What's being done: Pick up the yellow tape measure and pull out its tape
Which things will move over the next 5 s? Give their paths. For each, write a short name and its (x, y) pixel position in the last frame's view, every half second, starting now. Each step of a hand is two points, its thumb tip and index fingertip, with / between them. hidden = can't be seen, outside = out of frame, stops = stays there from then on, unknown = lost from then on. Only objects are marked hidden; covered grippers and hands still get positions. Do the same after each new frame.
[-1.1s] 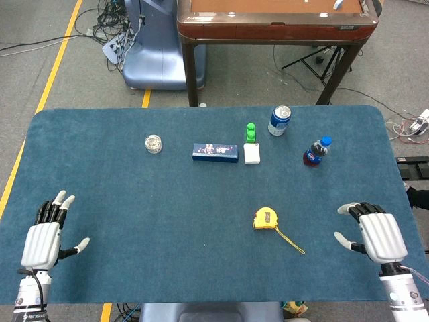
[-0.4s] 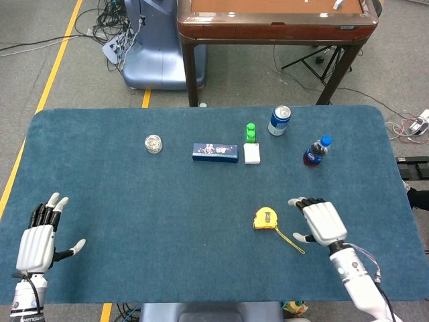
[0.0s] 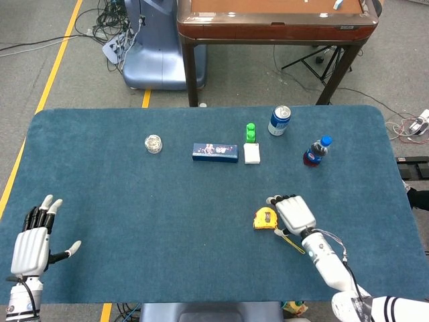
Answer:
yellow tape measure: (266, 219) (266, 219) (264, 219) (239, 209) (208, 198) (189, 194) (181, 193) (176, 191) stops
left hand: (80, 242)/(61, 201) (79, 242)/(60, 201) (81, 241)/(63, 200) (102, 228)/(88, 185) (133, 211)/(120, 167) (154, 206)/(142, 163) (161, 204)/(149, 162) (164, 202)/(150, 162) (164, 201)/(150, 161) (162, 200)/(147, 160) (158, 198)/(142, 159)
right hand: (275, 231)/(267, 201) (269, 232)/(261, 203) (265, 230)/(259, 205) (240, 220)/(234, 194) (209, 209)/(204, 182) (190, 206)/(186, 179) (182, 205)/(179, 177) (177, 203)/(175, 176) stops

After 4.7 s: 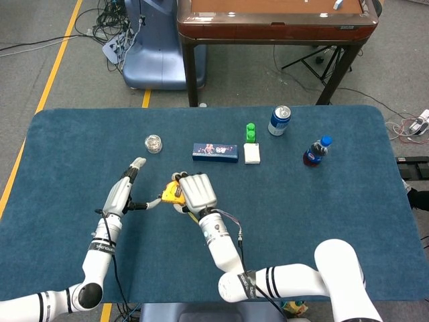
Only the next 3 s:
yellow tape measure: (174, 193) (176, 193) (177, 193) (178, 192) (179, 191) (185, 192) (192, 193)
left hand: (160, 199)/(145, 160) (156, 197)/(140, 158) (152, 193)/(142, 164) (150, 191)/(147, 178) (148, 190)/(148, 185) (142, 189)/(142, 186) (133, 188)/(134, 185)
right hand: (174, 205)/(173, 178) (176, 205)/(175, 178) (177, 205)/(176, 178) (178, 203)/(177, 177) (179, 203)/(178, 176) (184, 203)/(183, 177) (192, 205)/(190, 178)

